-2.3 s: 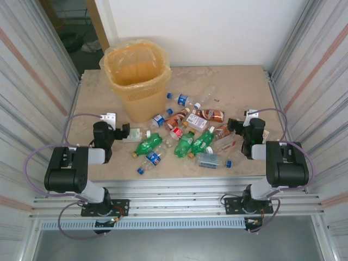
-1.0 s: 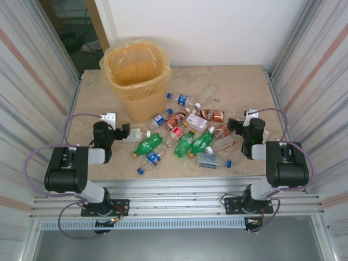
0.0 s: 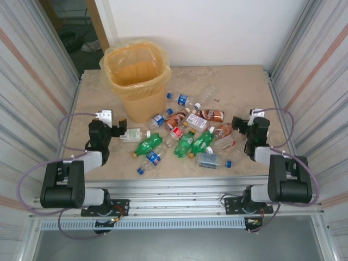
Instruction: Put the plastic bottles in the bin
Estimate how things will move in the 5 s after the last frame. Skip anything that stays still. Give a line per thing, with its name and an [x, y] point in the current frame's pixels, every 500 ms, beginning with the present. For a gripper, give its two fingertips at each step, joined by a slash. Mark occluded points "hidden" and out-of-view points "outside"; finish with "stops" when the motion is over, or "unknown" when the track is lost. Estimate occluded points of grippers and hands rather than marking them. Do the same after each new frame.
clear bottle with green band and cream label: [260, 142] [260, 142] [260, 142] [260, 142] [260, 142] [261, 141] [262, 141] [264, 137] [266, 130] [254, 111] [215, 103]
robot's left gripper: [103, 118]/[122, 119] [89, 117]/[110, 114] [92, 123]/[111, 117] [92, 124]/[111, 118] [92, 124]/[111, 118] [92, 125]/[111, 119] [92, 126]/[111, 119] [91, 126]/[110, 120] [87, 125]/[106, 116] [82, 124]/[101, 115] [90, 111]/[107, 105]
robot's right gripper: [238, 117]/[256, 120] [250, 109]/[269, 117] [256, 131]/[273, 144] [257, 139]/[268, 152] [256, 137]/[265, 148] [255, 138]/[263, 148] [256, 136]/[264, 146] [257, 138]/[264, 147] [261, 131]/[269, 138] [249, 111]/[259, 116] [206, 106]/[216, 104]

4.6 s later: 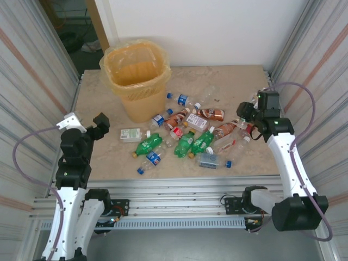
clear bottle with green band and cream label: [251, 107] [206, 102] [183, 103] [165, 103] [163, 100] [147, 76] [127, 51] [119, 45] [131, 59] [136, 69] [139, 72]
robot's left gripper: [83, 123]/[101, 114] [95, 108]/[112, 103] [141, 93]/[156, 98] [159, 94]/[170, 100] [162, 94]/[169, 98] [144, 69]/[152, 72] [118, 34]/[128, 36] [110, 35]/[122, 36] [125, 52]/[135, 53] [134, 63]/[144, 64] [133, 65]/[144, 67]
robot's right gripper: [242, 108]/[253, 113] [198, 106]/[208, 103] [169, 110]/[177, 104] [161, 112]/[168, 104] [160, 111]/[167, 103] [172, 112]/[189, 100] [195, 108]/[217, 104] [230, 112]/[250, 121] [243, 131]/[259, 144] [239, 140]/[254, 153] [235, 145]/[247, 156]

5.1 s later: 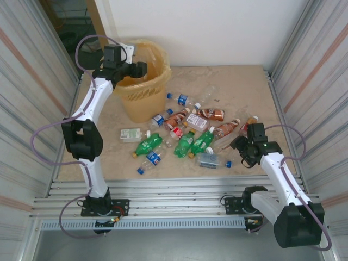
clear unlabelled bottle with white cap: [237, 152] [237, 152] [237, 152] [237, 151] [239, 145] [231, 129] [201, 114] [170, 109] [166, 109] [163, 103] [159, 91]
robot's left gripper: [132, 65]/[145, 67] [127, 58]/[144, 61] [121, 59]/[138, 61] [113, 72]/[132, 74] [114, 88]/[132, 88] [117, 92]/[133, 92] [135, 95]/[149, 96] [158, 94]/[167, 98] [166, 94]/[169, 96] [166, 93]/[168, 95] [158, 76]/[162, 79]
robot's right gripper: [235, 145]/[246, 156] [233, 147]/[243, 157] [231, 149]/[241, 159] [231, 151]/[241, 160] [234, 150]/[242, 158] [231, 133]/[241, 138] [188, 119]/[198, 116] [165, 118]/[174, 112] [161, 120]/[169, 113] [159, 120]/[171, 110] [165, 116]/[183, 105]

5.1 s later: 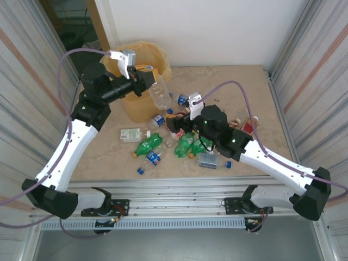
clear unlabelled bottle with white cap: [158, 89] [135, 60] [135, 60] [137, 70] hidden hidden hidden hidden hidden hidden hidden
robot's left gripper: [152, 69]/[157, 71] [127, 40]/[133, 42] [129, 42]/[134, 43] [133, 52]/[139, 52] [136, 62]/[142, 63] [134, 62]/[144, 64] [130, 57]/[144, 59] [116, 46]/[135, 50] [109, 77]/[129, 79] [109, 92]/[128, 92] [107, 94]/[126, 94]
robot's right gripper: [168, 115]/[187, 104] [193, 106]/[214, 105] [221, 105]/[242, 112] [235, 111]/[253, 122] [238, 117]/[255, 129] [239, 124]/[255, 137] [240, 125]/[255, 138] [243, 126]/[257, 139] [243, 121]/[255, 132] [242, 125]/[252, 135] [242, 128]/[250, 135]

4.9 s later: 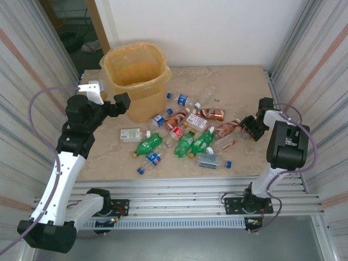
bottle with red and gold label: [250, 128] [250, 127] [249, 111] [216, 106] [191, 103] [186, 103] [185, 103] [168, 87] [150, 72] [136, 62] [138, 74]
robot's left gripper: [107, 94]/[126, 93] [107, 95]/[126, 94] [108, 97]/[127, 95] [128, 92]/[143, 92] [168, 82]/[178, 87] [180, 87]/[186, 90] [183, 87]/[185, 89] [158, 63]/[162, 64] [128, 37]/[133, 38] [132, 48]/[138, 49] [137, 62]/[143, 63]
robot's right gripper: [241, 128]/[250, 136] [243, 126]/[250, 133] [241, 114]/[249, 120] [210, 105]/[219, 105] [186, 110]/[195, 105] [180, 111]/[189, 105] [178, 111]/[192, 102] [185, 112]/[204, 101] [194, 111]/[215, 106] [200, 125]/[221, 122] [204, 147]/[224, 145]

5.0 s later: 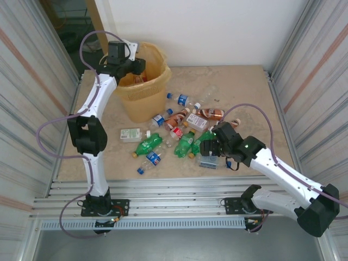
blue-capped bottle with pale blue label: [213, 161] [213, 161] [213, 161] [213, 161] [213, 161] [212, 161] [213, 162] [216, 161] [215, 142] [207, 125] [195, 115]
robot's left gripper: [137, 62]/[143, 63] [134, 60]/[145, 63] [122, 51]/[138, 54] [124, 66]/[143, 70] [129, 70]/[149, 76] [130, 70]/[149, 76] [130, 71]/[150, 77] [130, 72]/[150, 77] [132, 73]/[150, 77] [155, 75]/[168, 82] [176, 84]/[183, 91]
robot's right gripper: [204, 147]/[224, 146] [205, 155]/[224, 158] [206, 159]/[222, 170] [204, 158]/[216, 172] [204, 154]/[215, 169] [207, 152]/[218, 168] [205, 155]/[217, 168] [210, 160]/[218, 167] [215, 139]/[222, 144] [192, 113]/[201, 111] [177, 109]/[185, 103]

